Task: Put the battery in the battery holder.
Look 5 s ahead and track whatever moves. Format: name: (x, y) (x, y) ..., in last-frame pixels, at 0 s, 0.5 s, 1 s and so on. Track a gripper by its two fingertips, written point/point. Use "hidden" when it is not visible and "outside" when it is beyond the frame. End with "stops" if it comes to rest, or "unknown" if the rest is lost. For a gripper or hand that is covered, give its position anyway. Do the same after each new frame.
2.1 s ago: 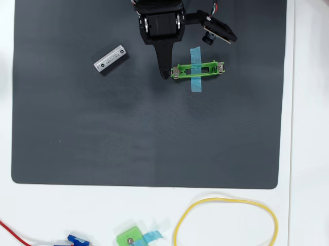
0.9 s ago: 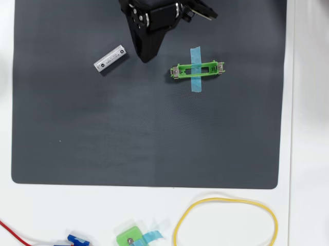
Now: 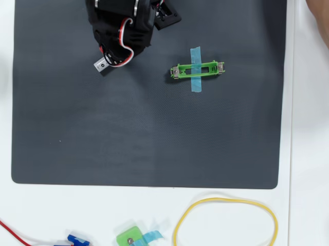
silver AA battery: (110, 58) (110, 58) (110, 58) (110, 58) (110, 58) (110, 58) (110, 58) (110, 58) (109, 58) (109, 58) (126, 62)
gripper: (134, 45)/(134, 45) (134, 47)/(134, 47) (133, 52)/(126, 39) (135, 57)/(128, 44) (138, 42)/(131, 29) (136, 37)/(130, 24) (135, 38)/(129, 25) (134, 39)/(128, 26) (135, 39)/(128, 26) (134, 40)/(132, 37) (147, 56)/(146, 52)

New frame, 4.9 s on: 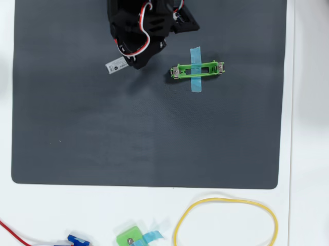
silver AA battery: (123, 62) (135, 60) (161, 58) (179, 58) (197, 58) (205, 58) (202, 61) (202, 67) (197, 70) stops
gripper: (142, 53)/(140, 49) (150, 57)/(151, 53) (172, 55)/(172, 51) (200, 52)/(200, 48) (208, 59)/(208, 55) (204, 59)/(203, 55) (207, 61)/(207, 57) (204, 67)/(204, 63) (200, 70)/(200, 66) (200, 70)/(200, 66) (200, 70)/(200, 60)

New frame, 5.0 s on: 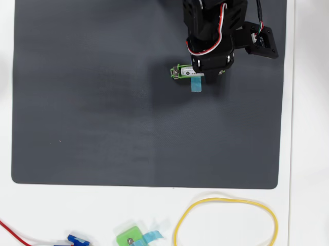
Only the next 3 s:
gripper: (200, 70)/(200, 60) (196, 62)/(196, 49) (200, 65)/(200, 65) (206, 67)/(206, 67) (202, 64)/(202, 64) (196, 67)/(196, 67) (155, 83)/(155, 83)

